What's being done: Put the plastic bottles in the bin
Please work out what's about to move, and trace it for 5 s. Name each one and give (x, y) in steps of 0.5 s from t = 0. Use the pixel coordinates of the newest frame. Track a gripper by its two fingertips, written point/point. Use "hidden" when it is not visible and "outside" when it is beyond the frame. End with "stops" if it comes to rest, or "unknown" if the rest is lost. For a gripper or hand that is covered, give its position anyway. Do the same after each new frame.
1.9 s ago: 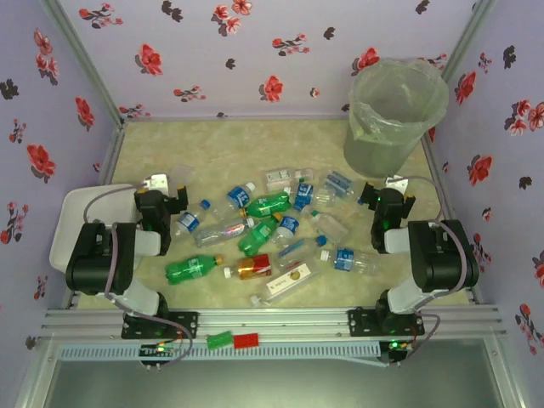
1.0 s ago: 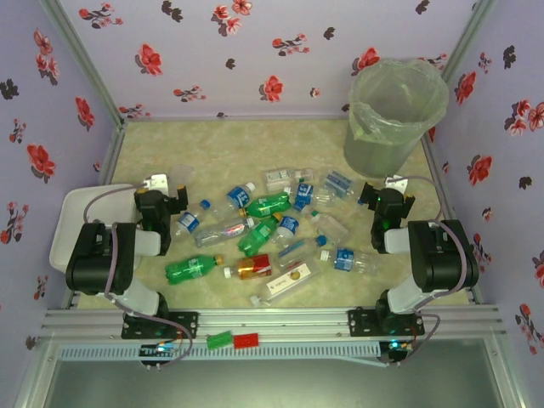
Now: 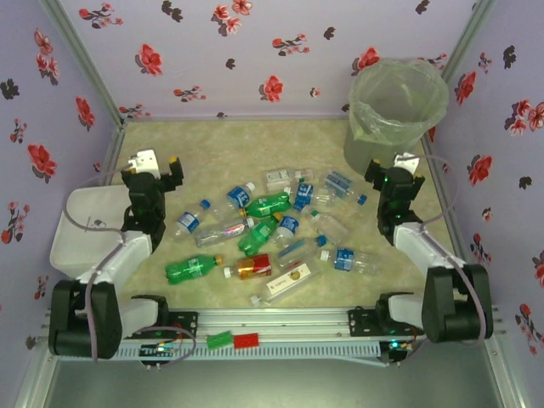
clear bottle with blue label and white cap: (350, 261) (350, 261) (350, 261) (350, 260) (350, 259) (351, 258) (356, 237) (373, 163) (385, 130) (396, 97) hidden
robot's left gripper: (137, 164)/(170, 158) (185, 176)/(213, 171) (222, 188)/(249, 185) (224, 190)/(251, 188) (212, 190)/(241, 189) (208, 193)/(237, 192) (206, 192)/(235, 191) (204, 190)/(233, 188) (200, 203)/(228, 199) (204, 196)/(233, 192) (204, 198)/(233, 194)
robot's right gripper: (380, 163)/(411, 173) (349, 179)/(377, 192) (339, 219)/(366, 237) (346, 251)/(364, 278) (343, 246)/(357, 274) (346, 245)/(359, 268) (352, 240)/(362, 254) (371, 136)/(386, 146) (383, 75)/(398, 83) (389, 86)/(404, 94) (381, 80)/(409, 96)

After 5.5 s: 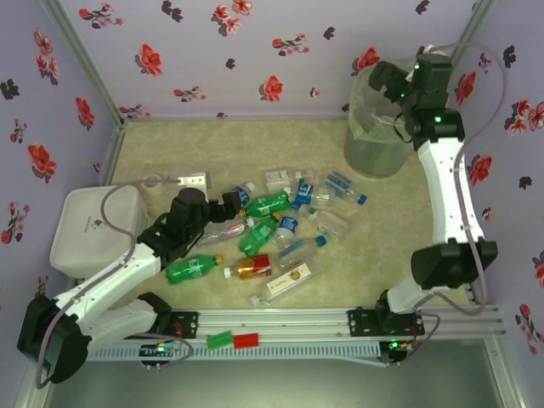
square clear bottle with cream label: (287, 282) (287, 282) (287, 282) (287, 282) (287, 281) (286, 279) (285, 278) (286, 274) (290, 241) (293, 202) (297, 188)
robot's left gripper: (206, 196)/(235, 193) (235, 203)/(262, 213) (269, 249)/(292, 270) (273, 274)/(290, 294) (276, 269)/(292, 286) (274, 272)/(288, 290) (272, 270)/(287, 292) (276, 272)/(286, 287) (277, 244)/(289, 255) (283, 199)/(297, 205) (290, 193)/(303, 199)
robot's right gripper: (381, 71)/(412, 87) (341, 157)/(373, 165) (355, 188)/(385, 198) (355, 191)/(383, 203) (354, 190)/(381, 202) (355, 189)/(382, 202) (354, 189)/(382, 202) (354, 190)/(382, 203) (341, 183)/(365, 195) (314, 170)/(331, 176) (304, 171)/(319, 174)

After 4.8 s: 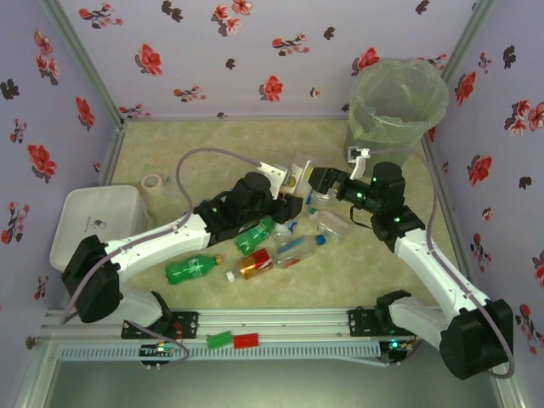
square clear bottle with cream label: (295, 187) (298, 189) (306, 175) hidden hidden hidden hidden hidden hidden hidden hidden
robot's left gripper: (287, 193)/(301, 198) (292, 195)/(305, 201) (281, 189)/(307, 201) (209, 185)/(238, 182) (188, 204)/(215, 194) (193, 207)/(219, 198) (189, 207)/(214, 194) (184, 208)/(207, 191) (175, 235)/(197, 211) (171, 276)/(183, 246) (176, 288)/(182, 262)
robot's right gripper: (308, 171)/(323, 175) (300, 172)/(312, 174) (302, 171)/(311, 172) (361, 86)/(372, 92) (427, 57)/(440, 68) (406, 85)/(420, 94) (389, 85)/(416, 99) (379, 68)/(411, 80) (306, 146)/(337, 147) (298, 176)/(329, 174) (298, 177)/(328, 174)

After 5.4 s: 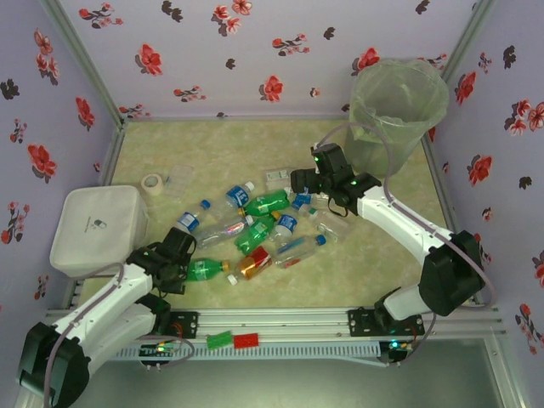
green bottle with yellow cap: (199, 269) (195, 245) (228, 191) (241, 185) (253, 183) (259, 180) (296, 166) (364, 110) (387, 65) hidden hidden
robot's left gripper: (180, 283)/(183, 264) (175, 251)/(180, 233) (206, 184)/(217, 171) (237, 172)/(248, 162) (239, 171)/(250, 162) (228, 174)/(247, 160) (225, 180)/(244, 166) (239, 189)/(258, 177) (229, 198)/(249, 186) (219, 199)/(242, 189) (218, 199)/(241, 189)
robot's right gripper: (298, 178)/(328, 175) (291, 179)/(320, 175) (268, 184)/(291, 176) (252, 198)/(271, 188) (249, 197)/(261, 190) (253, 193)/(266, 187) (287, 181)/(304, 178) (354, 122)/(374, 125) (374, 78)/(395, 82) (390, 93)/(409, 98) (385, 92)/(415, 102)

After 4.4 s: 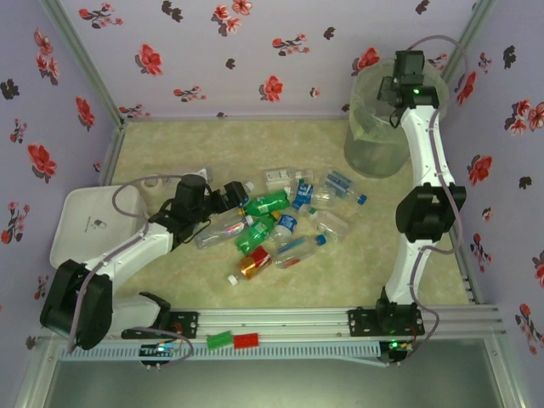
clear bottle with blue label and blue cap: hidden hidden hidden (189, 221) (187, 220) (186, 219) (184, 217) (198, 199) (234, 187) (246, 190) (248, 189)
robot's left gripper: (220, 199)/(242, 189) (218, 199)/(241, 189) (207, 196)/(232, 186) (176, 202)/(205, 192) (173, 228)/(202, 218) (179, 237)/(201, 228) (180, 235)/(194, 230) (187, 206)/(200, 203) (234, 192)/(246, 195) (248, 198)/(260, 203) (250, 193)/(261, 198)
robot's right gripper: (389, 89)/(408, 94) (384, 94)/(414, 104) (382, 75)/(415, 85) (329, 125)/(361, 130) (306, 168)/(334, 173) (300, 163)/(327, 168) (299, 164)/(326, 170) (285, 167)/(310, 170) (259, 169)/(278, 170) (248, 173)/(262, 174) (243, 181)/(256, 181)

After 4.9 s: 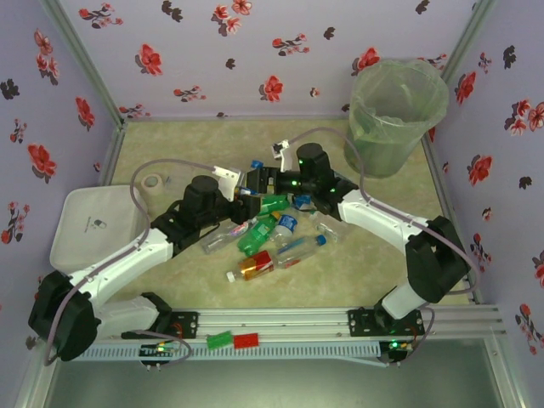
clear bottle with blue label and blue cap: (248, 189) (248, 189) (264, 173) (323, 101) (407, 66) hidden hidden hidden hidden hidden hidden
robot's left gripper: (250, 193)/(261, 198) (248, 193)/(264, 200) (237, 193)/(262, 203) (200, 196)/(228, 194) (199, 202)/(226, 197) (200, 205)/(227, 200) (200, 206)/(227, 201) (196, 206)/(224, 202) (203, 223)/(231, 222) (211, 236)/(238, 236) (213, 244)/(238, 244)
robot's right gripper: (243, 180)/(257, 180) (244, 181)/(254, 181) (259, 162)/(269, 163) (320, 86)/(335, 88) (400, 54)/(420, 61) (390, 82)/(407, 87) (384, 73)/(414, 85) (353, 71)/(389, 79) (310, 162)/(341, 165) (306, 172)/(334, 180) (306, 171)/(333, 179)

